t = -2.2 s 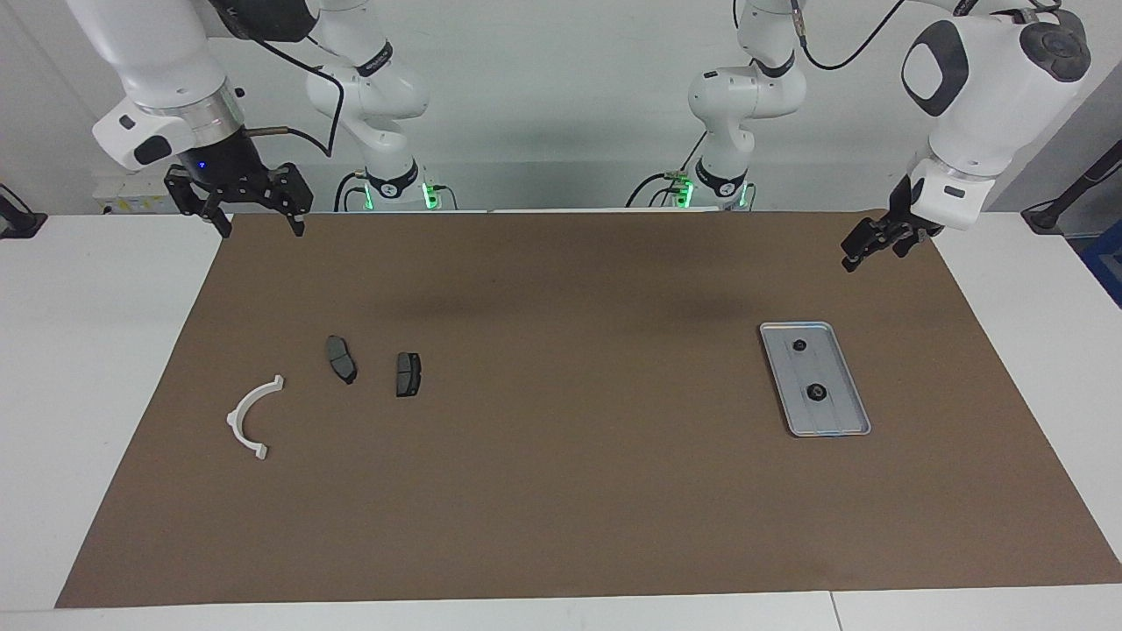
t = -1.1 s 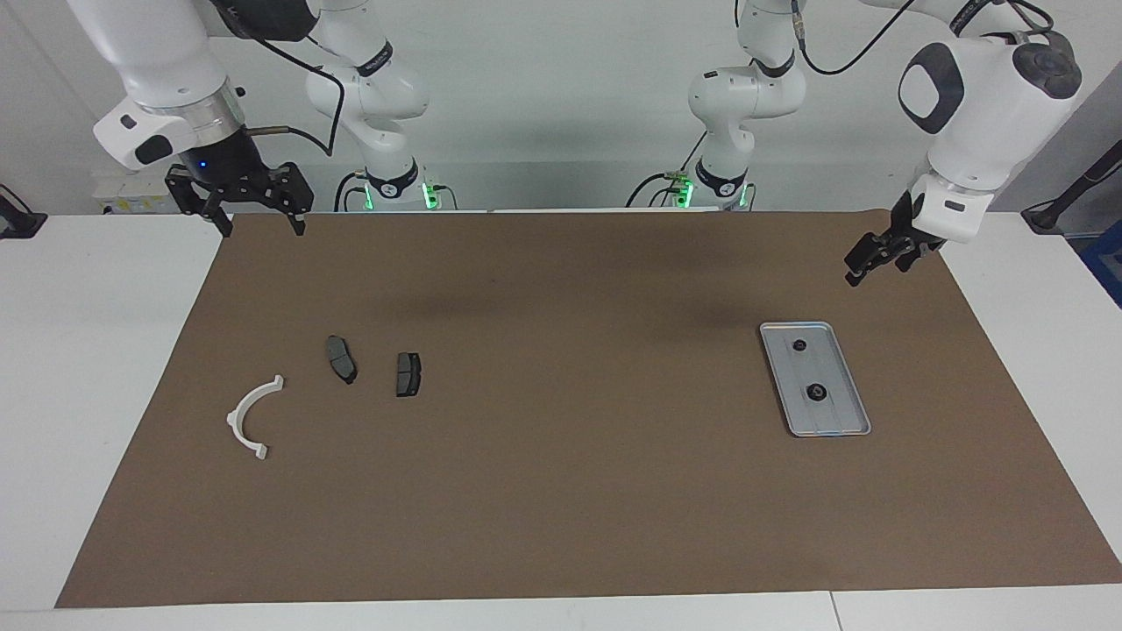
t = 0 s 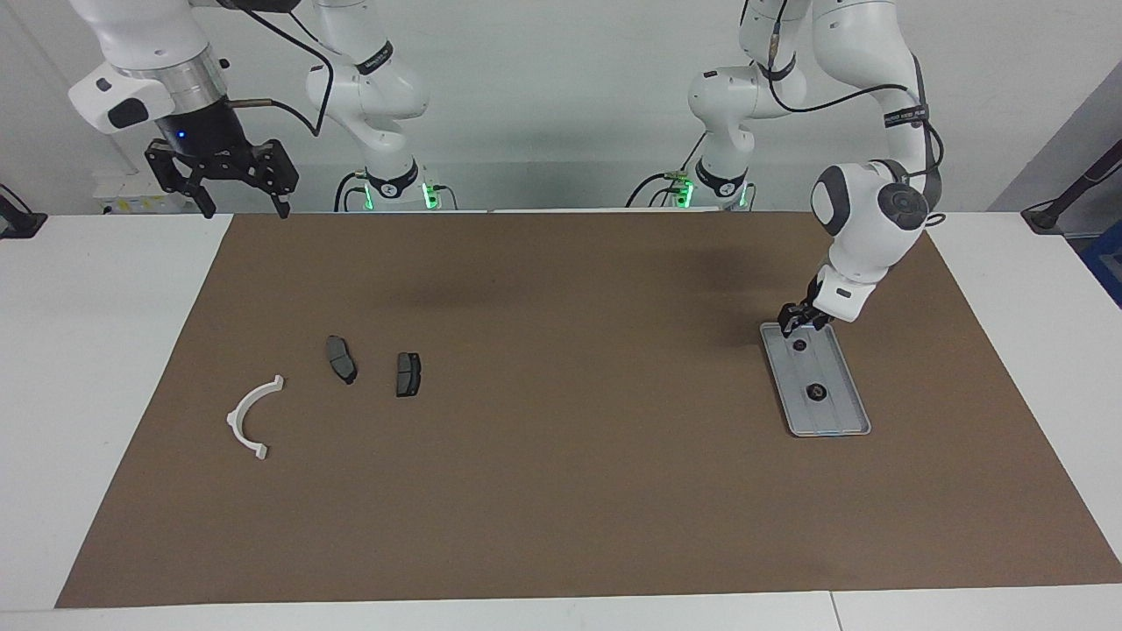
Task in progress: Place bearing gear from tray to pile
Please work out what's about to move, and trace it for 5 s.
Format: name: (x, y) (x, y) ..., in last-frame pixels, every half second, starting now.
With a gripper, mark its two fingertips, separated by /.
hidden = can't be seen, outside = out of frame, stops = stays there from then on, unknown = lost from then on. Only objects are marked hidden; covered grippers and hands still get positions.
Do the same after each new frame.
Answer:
small black bearing gear: (799, 345) (799, 345) (799, 345) (797, 345) (751, 352) (645, 366) (600, 372) stops
robot's left gripper: (788, 336)/(816, 328) (787, 349)/(812, 343) (788, 351)/(810, 346) (793, 351)/(803, 349) (768, 356)/(777, 352) (640, 373)/(649, 366) (602, 381)/(611, 374) (601, 380)/(610, 373) (598, 383)/(618, 368) (698, 374)/(735, 348) (809, 362)/(850, 346)
robot's right gripper: (214, 214)/(283, 215) (211, 206)/(281, 206) (211, 206)/(281, 206) (208, 200)/(279, 201) (212, 200)/(282, 200) (212, 200)/(283, 200) (226, 200)/(296, 198) (256, 203)/(323, 200) (260, 204)/(327, 199) (274, 210)/(341, 207) (357, 256)/(419, 253)

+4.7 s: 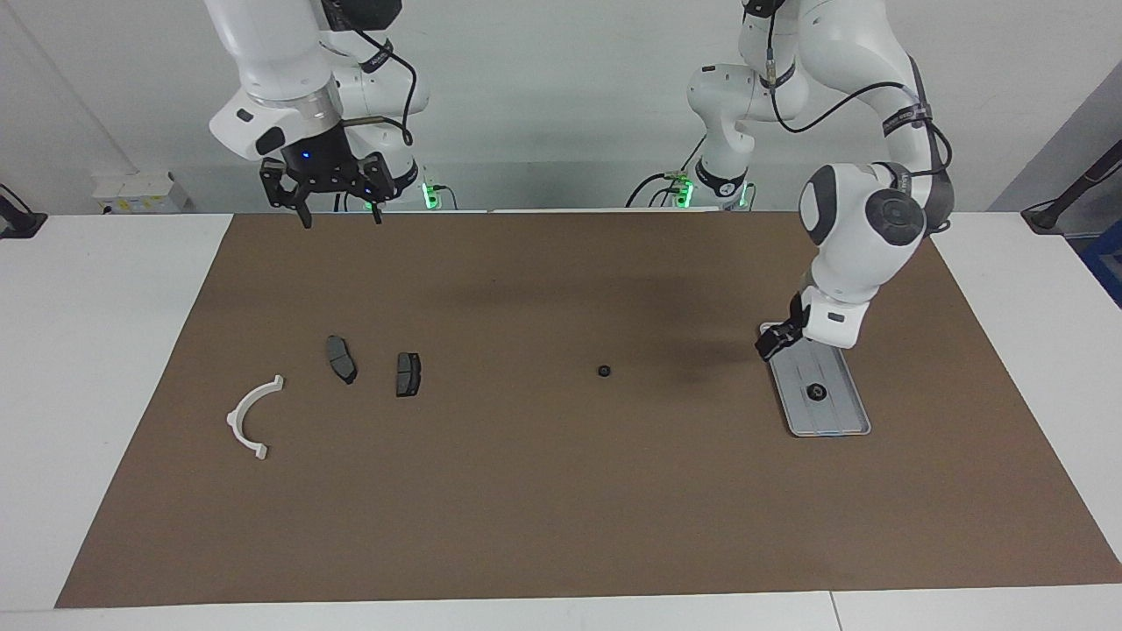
robot's left gripper: (766, 359)/(806, 338) (812, 369)/(850, 355) (815, 385)/(849, 373) (821, 398)/(854, 386) (810, 402)/(839, 391) (805, 403)/(834, 391) (810, 402)/(828, 396) (815, 399)/(829, 393) (827, 392)/(841, 386) stops
robot's right gripper: (309, 223)/(374, 219) (387, 279)/(447, 275) (451, 313)/(508, 309) (523, 321)/(575, 318) (562, 352)/(612, 350) (576, 364)/(625, 361) (589, 373)/(636, 368) (586, 382)/(633, 379) (579, 382)/(625, 381) (580, 375)/(626, 376) (583, 373)/(625, 375)

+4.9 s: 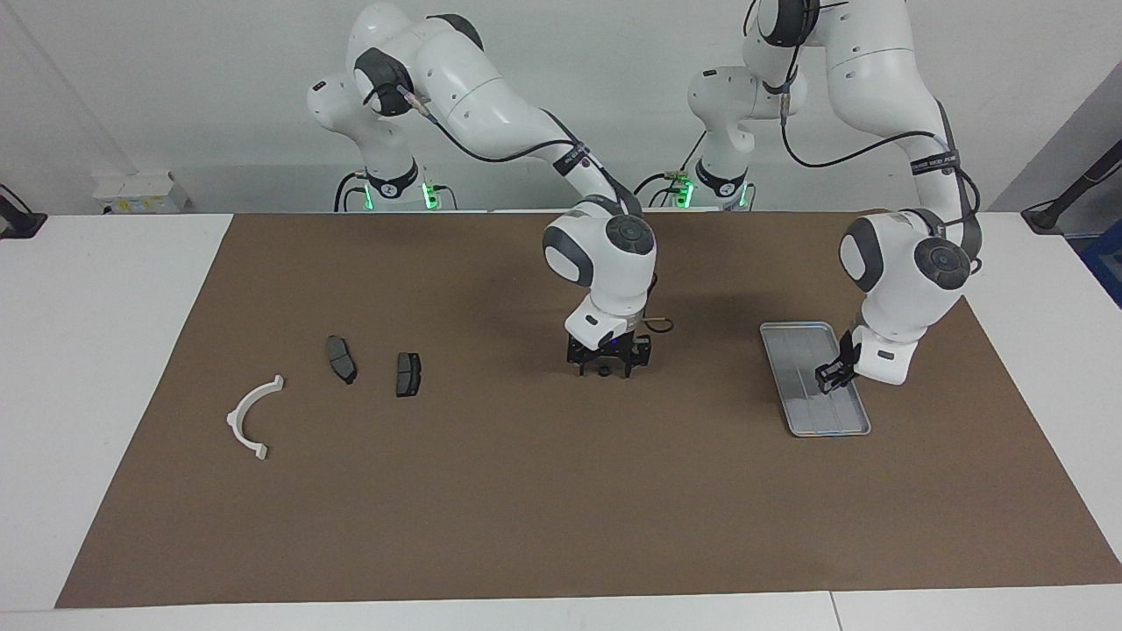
small black bearing gear: (603, 370) (603, 370) (603, 370) (603, 370) (607, 370) (599, 375) (583, 380) (507, 397) (440, 416) (389, 436) (373, 447)
large black bearing gear: (827, 386) (827, 386) (827, 386) (827, 386) (827, 386) (827, 386) (818, 386) (733, 386) (640, 386) (597, 387) (599, 388)
robot's left gripper: (827, 391)/(841, 384) (827, 391)/(841, 384) (827, 391)/(841, 384) (827, 391)/(841, 384) (827, 391)/(841, 384) (828, 390)/(843, 384) (817, 391)/(831, 383) (741, 395)/(753, 384) (609, 387)/(621, 377) (595, 399)/(608, 389) (598, 403)/(625, 380)
robot's right gripper: (583, 373)/(625, 375) (587, 375)/(620, 376) (590, 374)/(620, 376) (592, 373)/(620, 374) (602, 372)/(615, 372) (591, 377)/(603, 377) (576, 382)/(589, 383) (497, 400)/(511, 400) (441, 415)/(455, 415) (367, 438)/(381, 438) (370, 448)/(383, 447)

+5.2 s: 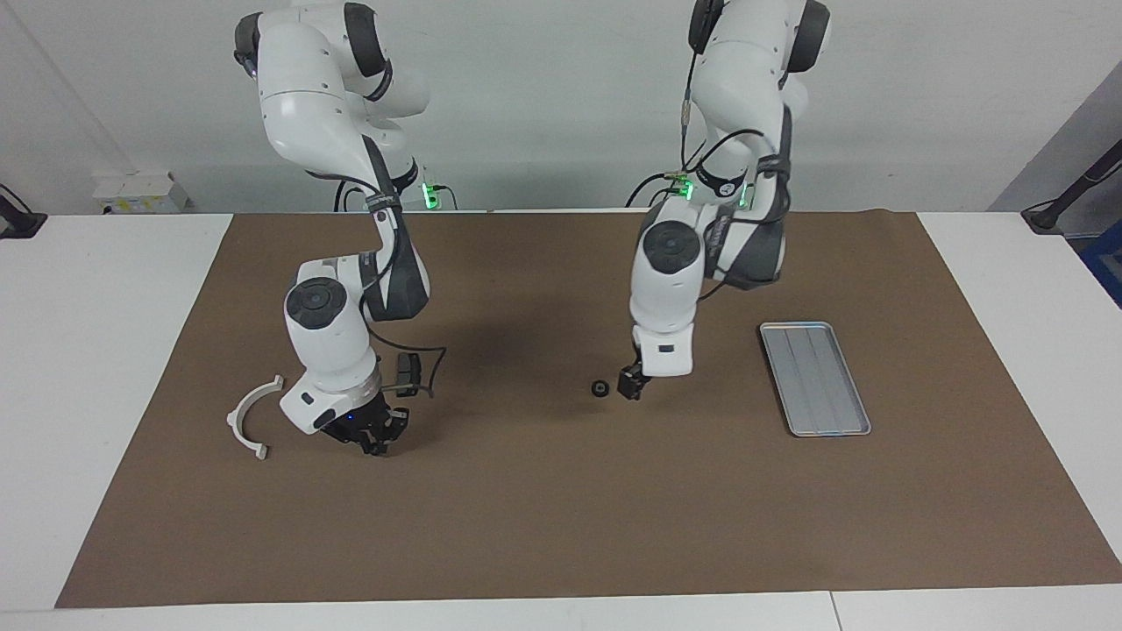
robot's left gripper: (638, 396)/(670, 363) (839, 299)/(878, 271) (855, 271)/(898, 248) (863, 272)/(907, 251) (864, 268)/(910, 250) (855, 266)/(902, 250) stops
robot's right gripper: (369, 450)/(382, 449) (365, 452)/(379, 451) (359, 451)/(391, 449) (376, 424)/(431, 422) (478, 391)/(528, 396) (553, 377)/(602, 382) (571, 380)/(618, 385) (573, 380)/(620, 384) (574, 381)/(621, 385) (576, 386)/(618, 390) (583, 388)/(608, 390)

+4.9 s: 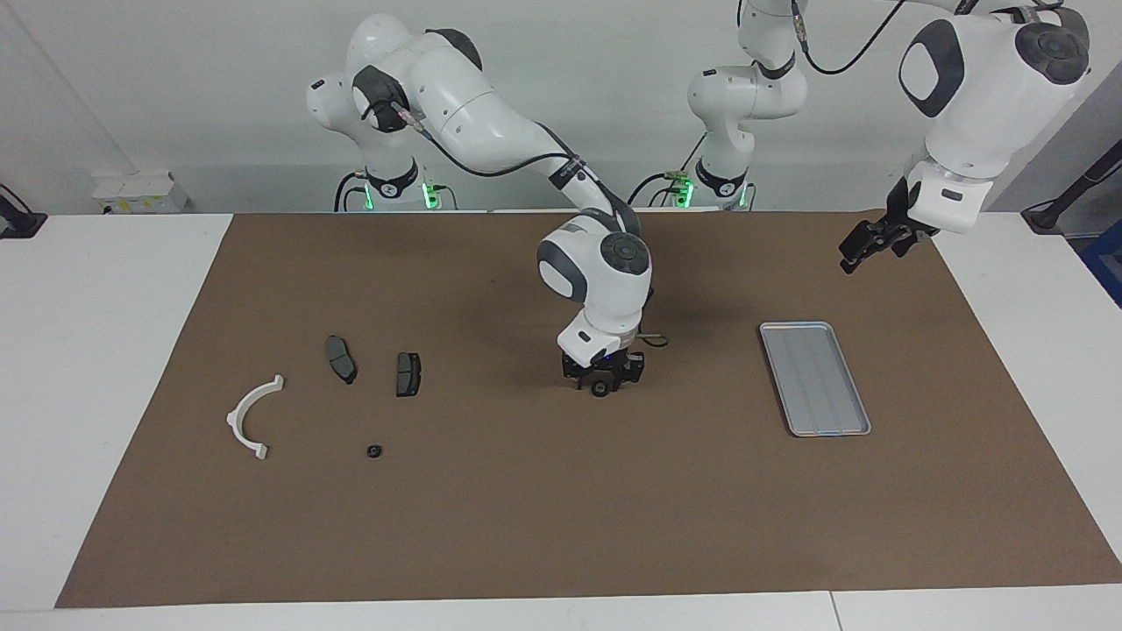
large black bearing gear: (600, 387) (595, 387) (579, 399) (518, 426) (431, 443) (354, 451) (327, 449) stops
robot's right gripper: (581, 387)/(613, 390) (586, 387)/(604, 389) (580, 392)/(597, 394) (507, 426)/(527, 427) (418, 443)/(439, 441) (339, 447)/(361, 445) (316, 448)/(338, 444) (314, 450)/(335, 447) (320, 449)/(339, 445) (321, 449)/(341, 445) (310, 449)/(351, 442)

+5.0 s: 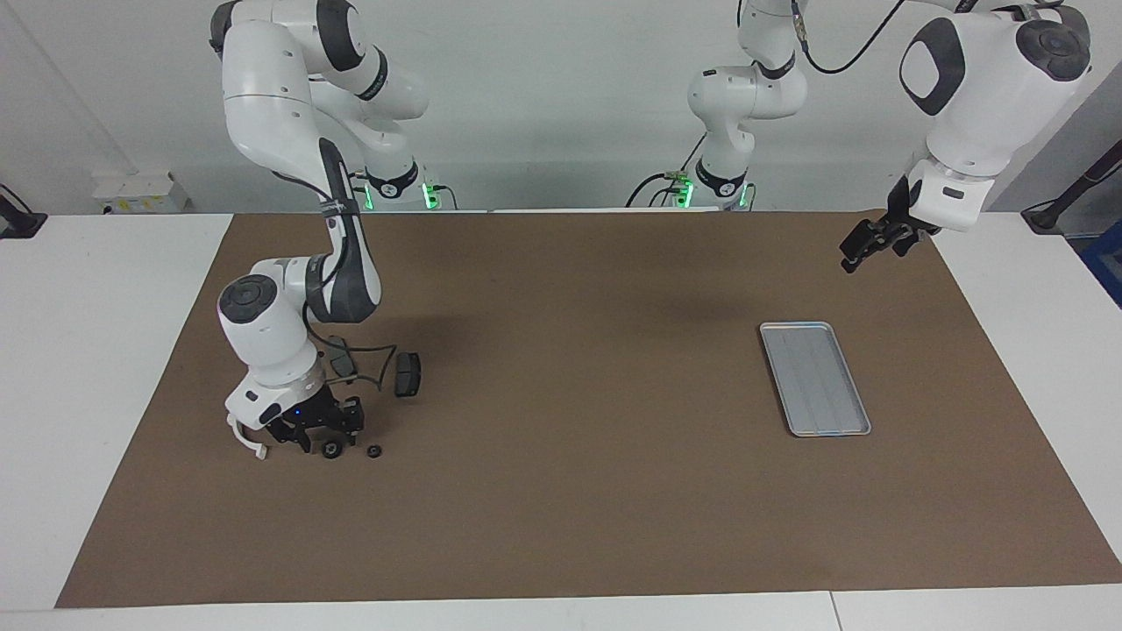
robot's right gripper: (309, 449)/(351, 442) (306, 443)/(361, 433) (257, 408)/(322, 399) (234, 377)/(304, 369) (204, 323)/(276, 319) (199, 296)/(272, 292) (188, 287)/(258, 285) (188, 223)/(263, 220) (195, 156)/(269, 155) (193, 135)/(267, 134) (191, 152)/(262, 151)

